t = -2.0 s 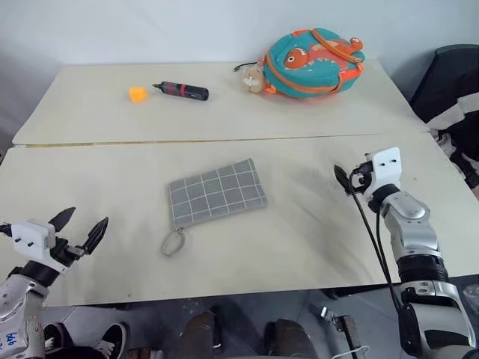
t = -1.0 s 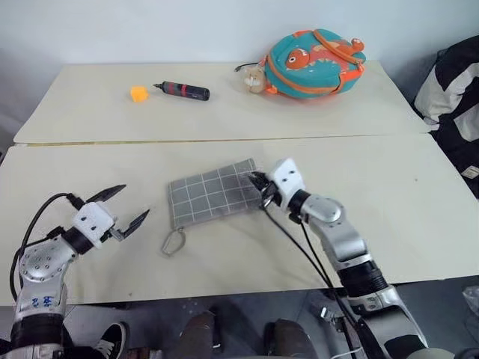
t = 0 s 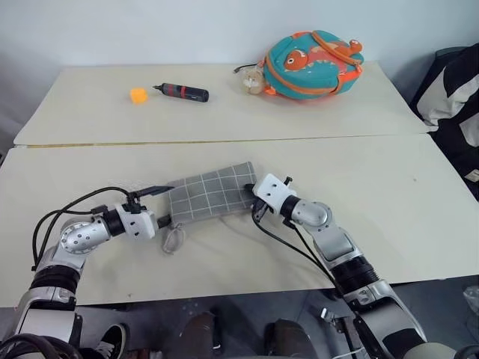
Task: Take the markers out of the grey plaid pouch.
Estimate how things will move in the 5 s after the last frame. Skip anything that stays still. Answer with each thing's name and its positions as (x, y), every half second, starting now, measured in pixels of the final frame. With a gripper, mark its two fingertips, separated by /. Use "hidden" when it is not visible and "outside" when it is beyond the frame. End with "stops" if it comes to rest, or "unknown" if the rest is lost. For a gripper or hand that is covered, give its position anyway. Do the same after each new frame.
grey plaid pouch: (214, 194) (218, 190) (233, 185) (248, 180) (249, 180) (244, 185) (239, 189) (236, 190) (240, 189) (245, 188) (247, 187)
left gripper: (175, 187)/(178, 216) (190, 198)/(187, 205) (205, 193)/(202, 200) (220, 188)/(217, 195) (222, 190)/(219, 197) (214, 195)/(211, 201) (206, 200)/(204, 206) (202, 201)/(200, 207) (208, 197)/(206, 203) (213, 193)/(211, 200) (218, 193)/(216, 199)
right gripper: (244, 185)/(245, 188) (249, 180)/(245, 188) (245, 190)/(233, 205) (229, 215)/(219, 227) (224, 214)/(222, 217) (249, 207)/(246, 216) (275, 200)/(269, 216) (282, 186)/(274, 205) (253, 188)/(247, 200) (233, 191)/(229, 197) (229, 190)/(225, 197)

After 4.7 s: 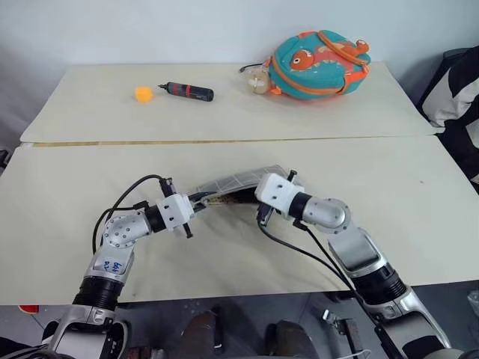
grey plaid pouch: (246, 187) (248, 188) (249, 188) (251, 188) (255, 189) (258, 189) (264, 189) (269, 190) (271, 188) (267, 187) (263, 189)
left gripper: (217, 192)/(215, 199) (218, 193)/(217, 199) (219, 194)/(219, 200) (222, 193)/(222, 199) (225, 192)/(225, 199) (228, 191)/(228, 198) (232, 191)/(232, 200) (235, 193)/(237, 201) (239, 193)/(242, 200) (237, 190)/(239, 198) (229, 189)/(232, 197)
right gripper: (228, 191)/(225, 197) (229, 190)/(226, 197) (231, 188)/(227, 197) (233, 186)/(228, 196) (234, 186)/(229, 196) (235, 186)/(231, 196) (243, 185)/(237, 195) (252, 184)/(244, 195) (256, 185)/(248, 194) (252, 186)/(247, 192) (244, 190)/(242, 195)

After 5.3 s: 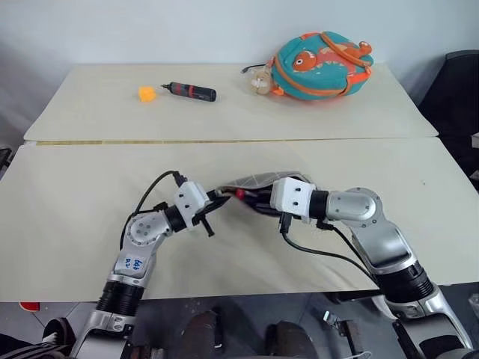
grey plaid pouch: (266, 191) (252, 183) (240, 182) (238, 181) (242, 182) (249, 182) (259, 185) (270, 187) stops
black marker with red cap: (253, 198) (254, 175) (325, 189) (348, 193) stops
green highlighter: hidden hidden (234, 180) (234, 180) (238, 180) (245, 180) hidden hidden hidden hidden hidden
left gripper: (228, 189)/(231, 197) (215, 182)/(219, 188) (200, 185)/(205, 190) (197, 186)/(201, 191) (202, 185)/(205, 191) (210, 182)/(213, 188) (223, 188)/(227, 195) (235, 198)/(238, 205) (233, 193)/(236, 201) (235, 188)/(239, 194) (234, 187)/(238, 193)
right gripper: (244, 194)/(242, 199) (239, 166)/(235, 177) (311, 181)/(308, 186) (330, 184)/(327, 189) (312, 183)/(308, 190) (274, 187)/(271, 192) (252, 187)/(249, 192) (247, 186)/(243, 194) (247, 181)/(242, 192) (249, 179)/(243, 189) (248, 178)/(244, 186)

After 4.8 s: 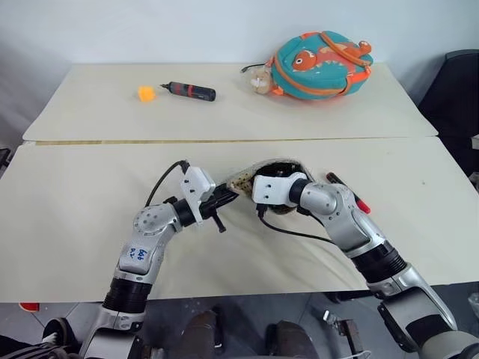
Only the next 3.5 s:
grey plaid pouch: (270, 185) (265, 184) (257, 181) (236, 172) (225, 167) (200, 159) (146, 159) (121, 180)
green highlighter: hidden hidden (270, 178) (303, 187) (322, 208) (321, 214) stops
left gripper: (236, 188)/(239, 194) (231, 185)/(235, 191) (223, 182)/(227, 187) (198, 178)/(203, 183) (188, 175)/(193, 180) (171, 171)/(175, 175) (134, 181)/(136, 183) (123, 206)/(125, 208)
right gripper: (249, 179)/(244, 188) (247, 176)/(244, 183) (256, 163)/(252, 172) (291, 166)/(286, 174) (310, 184)/(299, 194) (306, 177)/(289, 195) (295, 166)/(277, 192) (290, 171)/(273, 199)

